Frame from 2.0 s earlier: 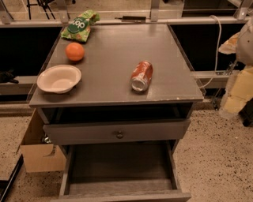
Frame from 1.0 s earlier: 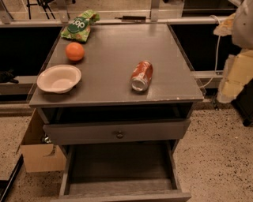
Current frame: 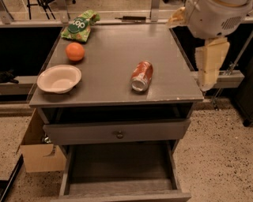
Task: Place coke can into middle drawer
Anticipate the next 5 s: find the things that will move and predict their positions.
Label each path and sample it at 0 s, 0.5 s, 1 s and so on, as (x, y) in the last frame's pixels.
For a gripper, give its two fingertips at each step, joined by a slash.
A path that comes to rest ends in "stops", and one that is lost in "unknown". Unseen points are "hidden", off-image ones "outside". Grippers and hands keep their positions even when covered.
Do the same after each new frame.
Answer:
robot gripper: (167, 26)/(204, 90) (165, 23)/(202, 87) (158, 13)/(193, 76) (151, 6)/(182, 66) (148, 4)/(179, 60) (147, 4)/(180, 56) (146, 5)/(181, 52) (144, 3)/(178, 49) (142, 0)/(175, 46) (138, 18)/(174, 59) (139, 37)/(174, 73)

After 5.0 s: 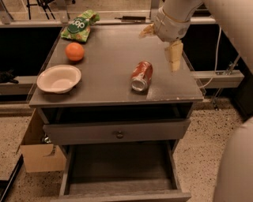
robot gripper: (139, 37)/(174, 73) (134, 37)/(169, 71) (121, 36)/(161, 68) (113, 36)/(157, 63) (114, 40)/(160, 65) (119, 44)/(166, 70) (125, 49)/(172, 75) (124, 49)/(171, 73) (122, 47)/(168, 69) (122, 51)/(168, 73) (123, 64)/(168, 84)

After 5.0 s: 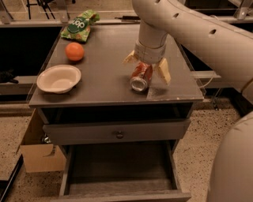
red coke can: (142, 76) (142, 76) (142, 77) (143, 78) (144, 78) (145, 80) (146, 83) (149, 89) (149, 89) (170, 71) (177, 64)
robot gripper: (123, 64)/(168, 84) (125, 66)/(164, 85) (132, 73)/(155, 84) (134, 74)/(154, 84) (135, 74)/(155, 84) (136, 76)/(156, 87) (137, 78)/(157, 90) (141, 82)/(160, 96) (142, 83)/(161, 97) (160, 64)/(183, 82) (167, 56)/(191, 75)

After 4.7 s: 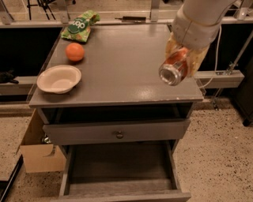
red coke can: (177, 65) (177, 63) (182, 74) (187, 100) (187, 134) (177, 126) (157, 122) (140, 127) (141, 144) (141, 160) (141, 166)
robot gripper: (167, 58)/(191, 77) (167, 55)/(191, 74) (172, 66)/(195, 86) (178, 89)/(201, 111) (178, 120)/(204, 141) (168, 113)/(193, 133) (148, 112)/(170, 129) (131, 118)/(153, 133) (132, 133)/(155, 149) (133, 147)/(157, 165) (133, 152)/(157, 170)

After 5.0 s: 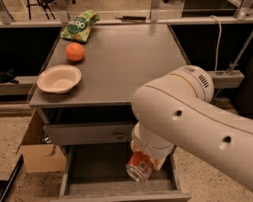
red coke can: (141, 166) (135, 151) (138, 150) (143, 154) (143, 157) (144, 163) (145, 167) (146, 169) (147, 171) (146, 174) (143, 171)
robot gripper: (133, 152)/(157, 170) (127, 139)/(149, 155) (131, 140)/(151, 155) (136, 145)/(154, 160) (136, 149)/(154, 163) (137, 155)/(155, 169) (138, 159)/(155, 175) (138, 161)/(154, 177) (139, 163)/(155, 179) (139, 166)/(155, 182) (135, 164)/(151, 180)

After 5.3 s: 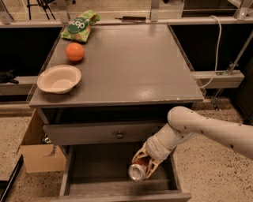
red coke can: (140, 168) (140, 171) (141, 175) (142, 180) (144, 185) (143, 185) (140, 184) (138, 185) (136, 186) (135, 189) (134, 190)
robot gripper: (132, 163)/(146, 178) (132, 165)/(147, 180) (133, 169)/(148, 184) (135, 173)/(149, 189) (136, 177)/(151, 193) (135, 177)/(149, 193) (132, 177)/(144, 193) (131, 177)/(142, 194) (130, 177)/(140, 195) (130, 179)/(140, 198) (130, 180)/(140, 199)

